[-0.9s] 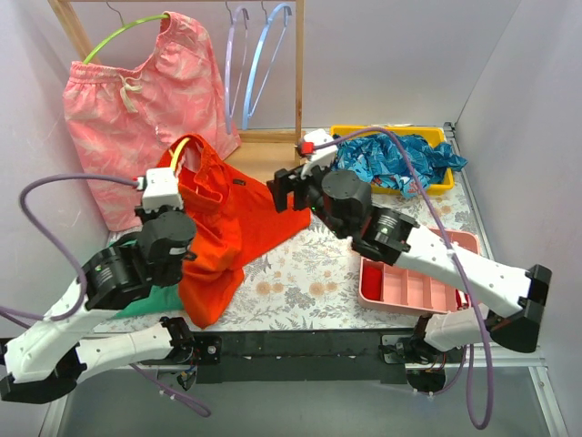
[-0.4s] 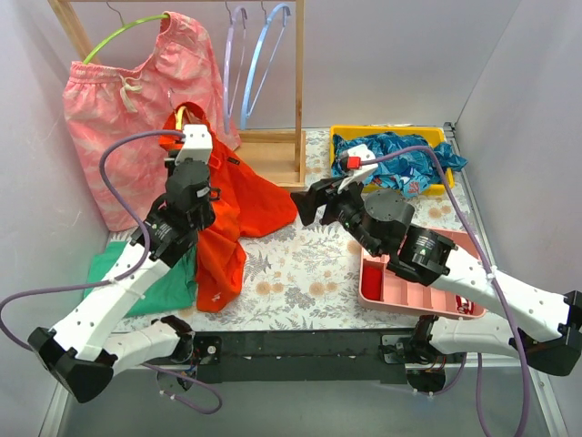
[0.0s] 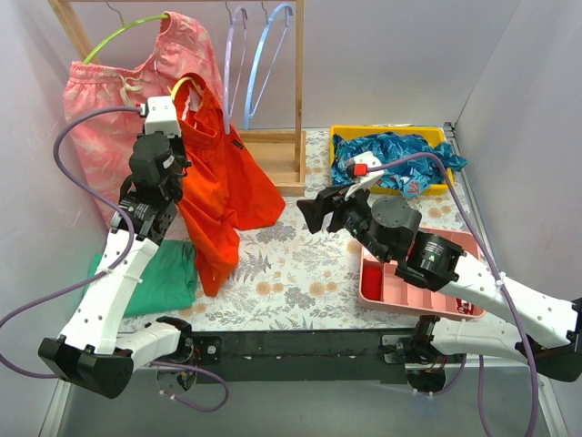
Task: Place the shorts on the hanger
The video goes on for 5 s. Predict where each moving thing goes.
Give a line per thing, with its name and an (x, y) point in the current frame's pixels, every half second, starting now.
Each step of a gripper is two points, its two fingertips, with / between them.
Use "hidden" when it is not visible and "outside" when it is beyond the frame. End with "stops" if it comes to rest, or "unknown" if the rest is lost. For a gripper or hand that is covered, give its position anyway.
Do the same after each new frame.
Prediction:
orange shorts: (220, 178) (221, 163) (216, 145) (208, 123) (204, 115) (202, 115) (198, 116) (190, 117) stops
yellow hanger: (183, 95) (191, 74) (190, 56) (181, 35) (182, 27) (187, 29) (177, 28) (170, 30) stops
pink patterned shorts: (145, 118) (145, 118) (145, 118) (143, 119) (138, 123) (136, 124) (132, 125) (126, 129) stops
robot's left gripper: (167, 137)/(173, 137) (173, 116)/(179, 116) (168, 99)/(174, 100) (154, 76)/(161, 76) (158, 62)/(165, 63) (160, 65)/(166, 66) (147, 69)/(152, 69) (103, 61)/(146, 52) (143, 137)/(174, 122) (239, 245)/(268, 238) (268, 265)/(298, 262)
robot's right gripper: (298, 200)/(325, 188) (301, 202)/(327, 189) (295, 205)/(321, 192) (293, 208)/(319, 194) (285, 209)/(311, 196) (282, 210)/(306, 197) (281, 211)/(305, 198) (278, 211)/(302, 197) (288, 217)/(315, 203) (301, 238)/(330, 228) (318, 247)/(348, 242)

